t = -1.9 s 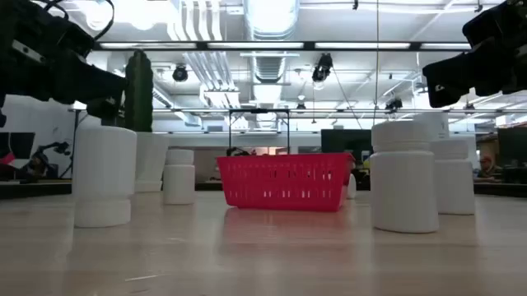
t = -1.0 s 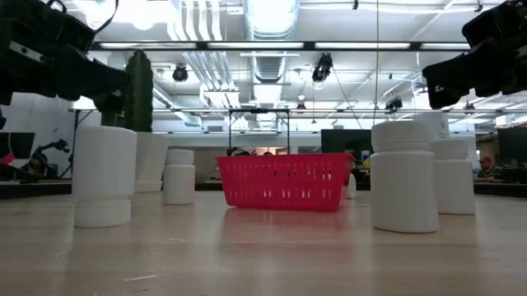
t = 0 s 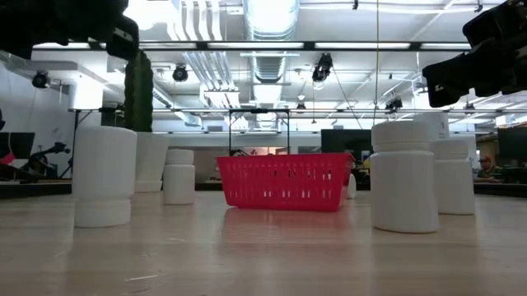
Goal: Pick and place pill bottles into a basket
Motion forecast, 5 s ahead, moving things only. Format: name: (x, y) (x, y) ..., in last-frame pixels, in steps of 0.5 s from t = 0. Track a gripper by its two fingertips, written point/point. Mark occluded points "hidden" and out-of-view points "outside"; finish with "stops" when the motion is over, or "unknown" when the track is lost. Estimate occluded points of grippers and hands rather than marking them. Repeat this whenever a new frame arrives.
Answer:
robot's left gripper: (131, 16)/(131, 16) (151, 45)/(150, 44) (134, 34)/(133, 33) (136, 38)/(135, 38) (135, 50)/(135, 49) (130, 52)/(130, 52) (114, 43)/(114, 42) (113, 43)/(113, 42) (113, 44)/(113, 43) (114, 45)/(113, 45) (113, 51)/(113, 50)
robot's right gripper: (424, 73)/(424, 73) (424, 73)/(424, 73) (424, 73)/(424, 73) (424, 73)/(424, 73) (424, 73)/(424, 73) (424, 73)/(424, 73) (423, 64)/(423, 64) (424, 62)/(424, 62) (424, 44)/(419, 48) (421, 16)/(403, 35) (409, 15)/(386, 46)

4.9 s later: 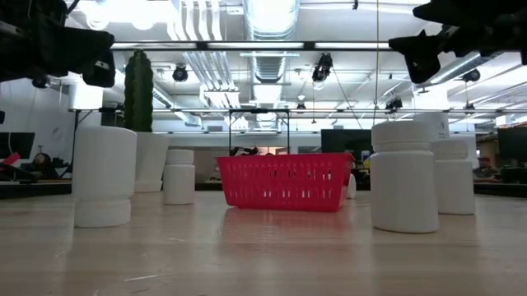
robot's right gripper: (412, 15)/(388, 43) (405, 17)/(383, 50) (410, 61)/(398, 85) (431, 93)/(417, 107) (458, 91)/(436, 106) (463, 87)/(438, 103) (456, 98)/(430, 111) (459, 122)/(432, 131) (454, 126)/(426, 135) (458, 143)/(430, 149) (455, 154)/(428, 159)

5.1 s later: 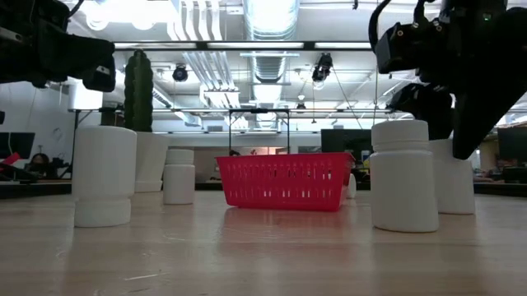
white pill bottle: (450, 176) (450, 176) (436, 154) (411, 117) (371, 95) (341, 102) (331, 136) (325, 148) (327, 156) (333, 168) (337, 175)
red plastic basket: (284, 182) (284, 182) (284, 182) (284, 182) (284, 182) (284, 182) (284, 182) (284, 182) (286, 182) (292, 182) (298, 182)
robot's right gripper: (458, 159)/(430, 163) (453, 161)/(427, 164) (452, 161)/(435, 164) (418, 109)/(406, 116) (358, 55)/(350, 65) (341, 93)/(336, 100) (326, 112)/(321, 119) (326, 131)/(320, 137) (329, 141)/(324, 145) (333, 149)/(328, 152) (338, 155)/(332, 159)

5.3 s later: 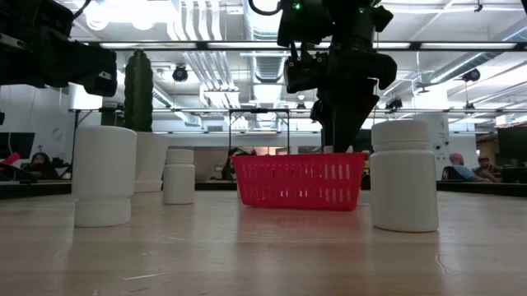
robot's right gripper: (339, 154)/(331, 160) (336, 150)/(329, 155) (318, 124)/(312, 132) (320, 78)/(316, 88) (359, 29)/(345, 48) (388, 57)/(365, 73) (390, 69)/(358, 93) (408, 57)/(369, 87) (420, 54)/(378, 85) (413, 46)/(370, 79) (412, 35)/(360, 77)

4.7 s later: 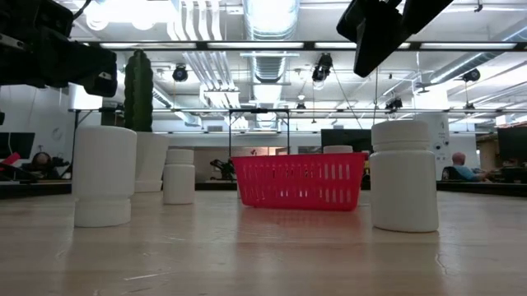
white pill bottle: (403, 176) (403, 176) (403, 176) (403, 176) (403, 176) (404, 176) (404, 176) (404, 175) (384, 155) (333, 109) (292, 74)
robot's right gripper: (407, 36)/(363, 75) (418, 45)/(361, 81) (407, 61)/(358, 87) (409, 95)/(361, 114) (425, 113)/(372, 130) (433, 122)/(377, 138) (430, 144)/(375, 154) (416, 146)/(382, 152) (391, 113)/(365, 123) (316, 33)/(300, 47) (296, 59)/(288, 67)

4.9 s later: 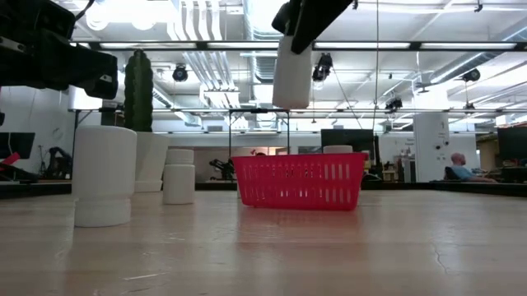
white pill bottle: (292, 72) (291, 80) (291, 80) (293, 96) (293, 115) (300, 138) (303, 156) (306, 165) (309, 173) stops
robot's left gripper: (115, 70)/(114, 70) (115, 72)/(114, 72) (114, 77)/(114, 77) (114, 77)/(114, 77) (114, 78)/(114, 77) (115, 87)/(114, 87) stops
robot's right gripper: (297, 54)/(289, 63) (295, 60)/(287, 69) (295, 61)/(288, 70) (297, 70)/(290, 78) (293, 100)/(289, 105) (300, 120)/(294, 124) (303, 138)/(298, 142) (309, 147)/(303, 151) stops

